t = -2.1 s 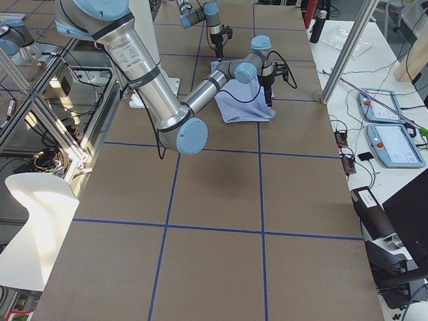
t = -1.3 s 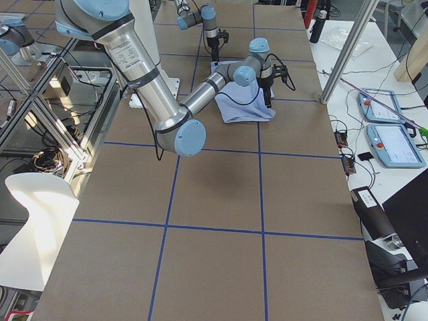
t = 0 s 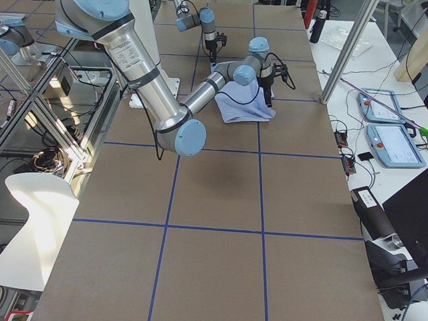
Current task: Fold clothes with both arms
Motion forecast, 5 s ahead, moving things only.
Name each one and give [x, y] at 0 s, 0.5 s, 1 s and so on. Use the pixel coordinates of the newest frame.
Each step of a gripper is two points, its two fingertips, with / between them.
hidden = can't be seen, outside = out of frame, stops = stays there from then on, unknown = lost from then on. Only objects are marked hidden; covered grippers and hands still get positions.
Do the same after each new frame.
light blue shirt: [243, 94] [248, 90] [253, 87] [258, 84] [260, 84] [261, 84] stops
robot's left gripper: [215, 65]/[215, 67] [217, 65]/[217, 65] [240, 57]/[240, 57] [271, 57]/[271, 57] [288, 65]/[288, 66] [287, 55]/[285, 61] [281, 47]/[278, 54] [281, 47]/[278, 54] [281, 47]/[278, 54] [277, 44]/[274, 50] [270, 41]/[268, 47]
robot's right gripper: [269, 94]/[270, 107] [268, 95]/[269, 107] [268, 95]/[269, 107] [267, 95]/[268, 107] [267, 93]/[268, 106] [265, 83]/[263, 96] [251, 71]/[246, 82] [248, 79]/[243, 88] [251, 98]/[248, 108] [249, 89]/[245, 100] [238, 92]/[230, 101]

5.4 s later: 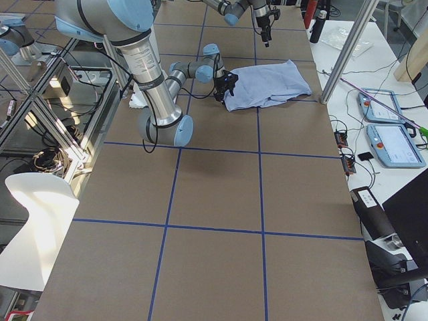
robot's left gripper: [270, 41]/[267, 47] [270, 41]/[267, 47] [270, 41]/[267, 47] [270, 41]/[267, 47] [270, 41]/[267, 47] [270, 41]/[267, 47] [259, 43]/[257, 48] [232, 55]/[232, 59] [214, 68]/[215, 72] [210, 73]/[212, 77] [211, 77]/[212, 81]

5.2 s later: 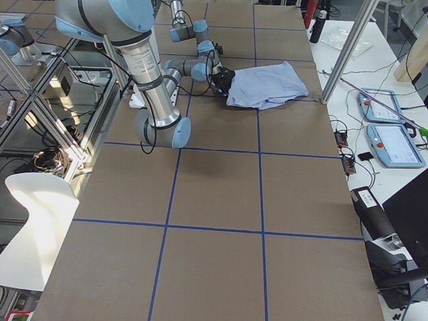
light blue shirt: [263, 86] [263, 86] [263, 86] [258, 88] [250, 91] [242, 94] [243, 95] [248, 95] [253, 96] [256, 96] [257, 96]
robot's left gripper: [211, 78]/[212, 82] [212, 81]/[213, 84] [212, 83]/[212, 83] [212, 79]/[212, 79] [207, 65]/[207, 65] [203, 56]/[203, 56] [223, 58]/[223, 58] [245, 59]/[245, 59] [258, 67]/[258, 67] [265, 73]/[265, 75] [265, 56]/[264, 62]
robot's right gripper: [229, 97]/[228, 98] [229, 97]/[228, 97] [228, 97]/[228, 97] [222, 96]/[221, 96] [202, 87]/[201, 87] [203, 82]/[202, 83] [224, 80]/[223, 80] [246, 82]/[245, 83] [264, 89]/[263, 90] [268, 96]/[267, 97] [277, 85]/[275, 94]

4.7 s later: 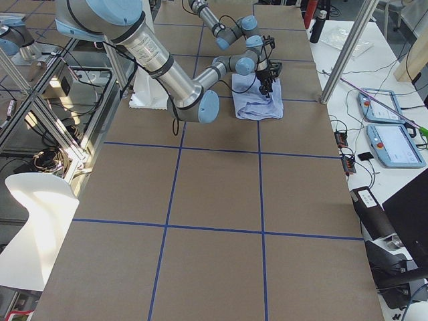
robot's left gripper: [266, 71]/[266, 74] [264, 47]/[261, 54] [259, 17]/[254, 25] outside outside outside stops
robot's right gripper: [271, 93]/[268, 98] [278, 86]/[277, 97] [278, 110]/[283, 123] [269, 154]/[279, 172] [238, 192]/[245, 213] [227, 200]/[232, 222] [223, 202]/[227, 225] [219, 206]/[222, 229] stops

